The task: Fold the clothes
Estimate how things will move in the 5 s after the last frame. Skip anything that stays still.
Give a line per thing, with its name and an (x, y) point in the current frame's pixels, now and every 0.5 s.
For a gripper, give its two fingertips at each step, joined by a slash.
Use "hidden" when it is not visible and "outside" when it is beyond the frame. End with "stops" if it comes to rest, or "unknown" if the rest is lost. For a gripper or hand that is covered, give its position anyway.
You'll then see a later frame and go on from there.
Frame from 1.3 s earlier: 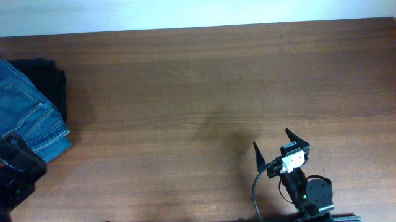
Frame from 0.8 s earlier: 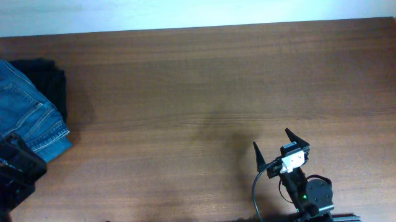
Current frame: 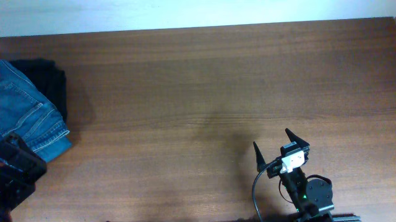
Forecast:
robot's left gripper: outside/(10, 134) outside/(30, 134) (49, 173)/(80, 148) (77, 157)/(103, 141) (85, 138)/(114, 128) (91, 146)/(119, 136) (98, 154)/(125, 144) (98, 144)/(133, 143) stops

